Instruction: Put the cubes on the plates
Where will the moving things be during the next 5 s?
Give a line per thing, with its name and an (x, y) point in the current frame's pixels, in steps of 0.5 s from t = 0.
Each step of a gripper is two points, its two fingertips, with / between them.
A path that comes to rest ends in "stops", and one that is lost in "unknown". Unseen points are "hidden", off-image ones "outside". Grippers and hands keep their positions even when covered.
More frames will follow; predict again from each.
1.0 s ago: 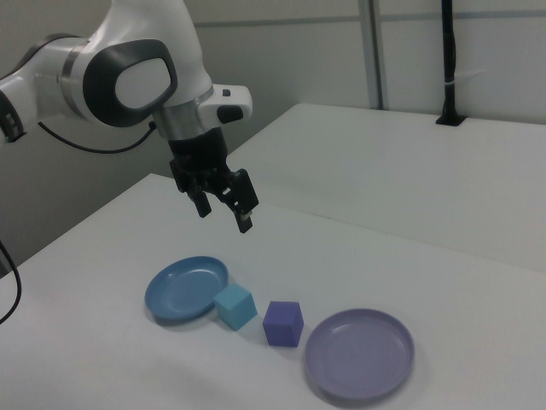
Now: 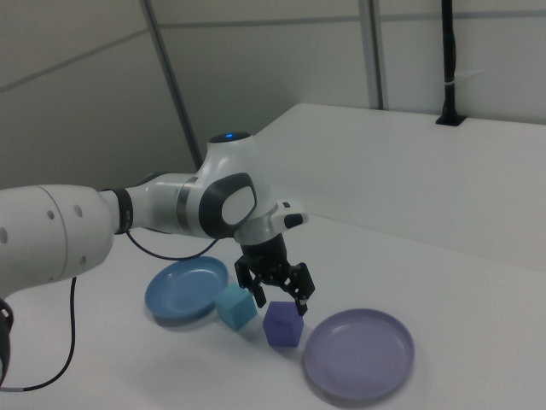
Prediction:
purple cube: (283, 324) (295, 317) (307, 309) (319, 302) (334, 317) (349, 331) (361, 343) stops
gripper: (302, 313)/(265, 307) (300, 318)/(263, 314) (302, 315)/(279, 311) (334, 299)/(311, 291) (358, 323)/(331, 311) (322, 291)/(288, 275) (252, 297)/(223, 285) (255, 306)/(228, 294) (245, 304)/(217, 293) (249, 310)/(226, 300) (248, 294)/(232, 287)

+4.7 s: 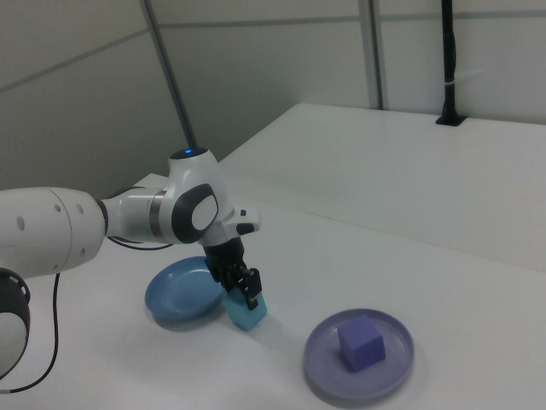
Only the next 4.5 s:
light blue cube: (245, 307) (218, 300) (191, 293) stops
gripper: (253, 308)/(236, 300) (225, 285)/(209, 277) (191, 285)/(174, 280) (200, 275)/(176, 267) (208, 264)/(183, 254) (231, 266)/(197, 255) (250, 258)/(213, 247) (256, 253)/(218, 243) (262, 244)/(225, 231) (261, 245)/(227, 228)

